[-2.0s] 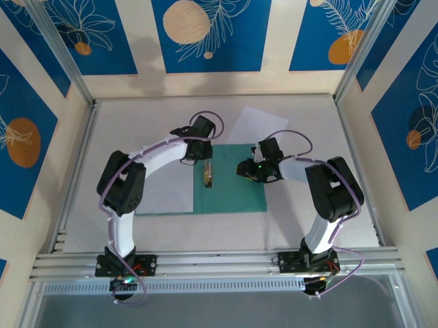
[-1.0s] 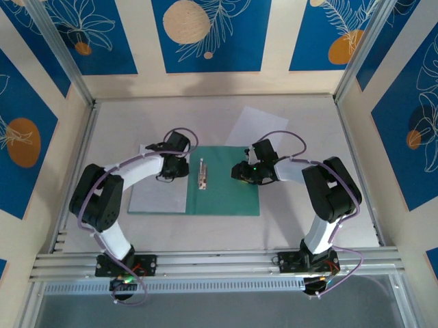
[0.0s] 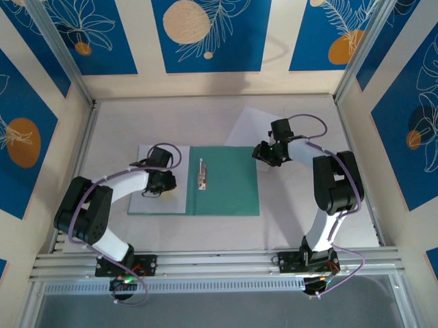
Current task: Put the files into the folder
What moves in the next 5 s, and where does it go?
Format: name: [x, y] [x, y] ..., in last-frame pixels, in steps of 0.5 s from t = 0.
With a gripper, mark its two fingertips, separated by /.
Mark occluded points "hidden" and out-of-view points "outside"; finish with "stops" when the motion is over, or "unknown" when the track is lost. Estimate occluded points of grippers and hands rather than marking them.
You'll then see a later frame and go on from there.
white paper sheet: [256, 138] [256, 138] [262, 140] [279, 150] stops
robot's left gripper: [167, 186]/[171, 185] [163, 185]/[167, 184] [161, 187]/[165, 185] [161, 176]/[166, 174] [195, 153]/[201, 152] [226, 150]/[231, 150] [237, 152]/[242, 152] [240, 150]/[245, 150] [247, 149]/[253, 148] [257, 145]/[271, 147] [257, 151]/[272, 154]
robot's right gripper: [255, 156]/[262, 160] [257, 158]/[265, 162] [269, 159]/[275, 164] [289, 168]/[295, 174] [298, 163]/[303, 169] [280, 163]/[285, 168] [289, 167]/[294, 172] [293, 169]/[297, 174] [300, 155]/[306, 162] stops

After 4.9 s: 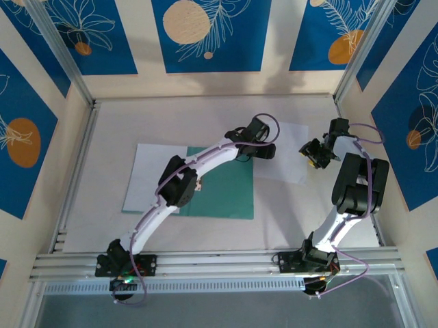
robot's left gripper: [257, 150]/[272, 153] [257, 153]/[272, 156] [257, 154]/[272, 156] [261, 159]/[276, 161] stops

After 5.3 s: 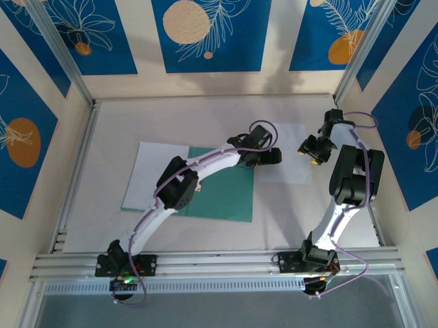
white paper sheet: [283, 153] [283, 153] [281, 152] [277, 151] [272, 150] [269, 150] [267, 152] [265, 152] [261, 154] [254, 158] [246, 163]
robot's left gripper: [260, 162]/[278, 160] [260, 162]/[278, 160] [260, 162]/[279, 160] [260, 162]/[279, 160] [260, 163]/[278, 161] [259, 164]/[273, 162] [259, 166]/[269, 164] [257, 161]/[265, 159] [242, 163]/[249, 160] [226, 163]/[232, 160] [223, 163]/[229, 159]
robot's right gripper: [302, 154]/[311, 160] [301, 160]/[310, 165] [296, 159]/[305, 165] [292, 157]/[300, 164] [287, 156]/[294, 164] [284, 156]/[290, 164] [285, 141]/[291, 150] [283, 136]/[285, 145] [277, 141]/[277, 152] [268, 150]/[268, 160] [259, 164]/[260, 175]

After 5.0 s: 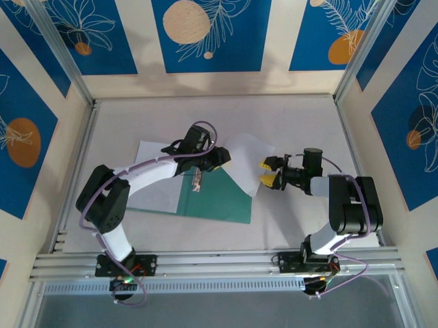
white paper sheet: [246, 163] [260, 172] [268, 177] [268, 177] [268, 177] [268, 177] [263, 176] [263, 176] [263, 175] [264, 175] [260, 173]
robot's left gripper: [223, 163]/[229, 159] [222, 161]/[229, 157] [222, 161]/[229, 157] [228, 172]/[237, 169] [241, 181]/[255, 179] [238, 185]/[253, 182] [238, 185]/[254, 182] [238, 183]/[254, 179] stops
robot's right gripper: [259, 164]/[260, 175] [259, 168]/[260, 181] [259, 172]/[260, 184] [265, 158]/[269, 168] [284, 162]/[292, 172] [280, 169]/[288, 177] [275, 169]/[282, 178] [273, 170]/[279, 178] [272, 168]/[279, 176] [279, 169]/[289, 176] [274, 172]/[283, 179]

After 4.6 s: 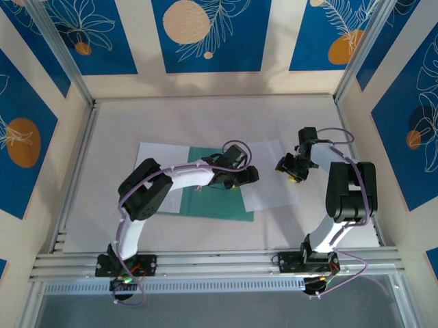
white paper sheet: [264, 175] [259, 173] [259, 173] [261, 173] [262, 174] [261, 173] [258, 172] [253, 170] stops
robot's left gripper: [239, 183]/[255, 178] [239, 183]/[256, 178] [239, 183]/[257, 177] [239, 182]/[257, 177] [239, 182]/[257, 177] [239, 182]/[257, 177] [239, 182]/[257, 177] [239, 182]/[258, 176] [240, 182]/[253, 177] [239, 182]/[247, 178] [237, 181]/[244, 178]
robot's right gripper: [279, 171]/[289, 177] [273, 172]/[281, 178] [267, 171]/[275, 179] [262, 171]/[269, 178] [274, 161]/[284, 167] [278, 172]/[289, 177] [273, 169]/[283, 175] [266, 169]/[275, 176] [264, 170]/[273, 177] [262, 168]/[270, 175] [267, 158]/[273, 167]

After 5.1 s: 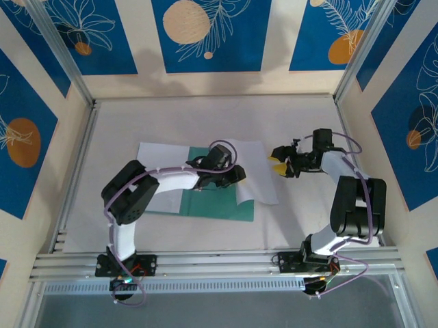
white paper sheet: [251, 171] [249, 174] [242, 171] [239, 169] [236, 165] [236, 162] [236, 163] [232, 169] [233, 169] [233, 168] [228, 168]
robot's left gripper: [237, 180]/[244, 176] [234, 173]/[240, 169] [231, 165]/[236, 161] [228, 159]/[234, 155] [227, 156]/[232, 151] [226, 153]/[231, 148] [227, 152]/[231, 147] [221, 163]/[225, 158] [222, 160]/[225, 154] [223, 158]/[226, 153] [214, 162]/[220, 152]
robot's right gripper: [268, 157]/[273, 167] [275, 158]/[275, 170] [275, 161]/[274, 173] [260, 174]/[261, 187] [255, 167]/[255, 179] [254, 165]/[254, 178] [249, 167]/[250, 180] [253, 152]/[251, 163] [252, 157]/[251, 167] [251, 164]/[251, 168] [254, 160]/[255, 161]

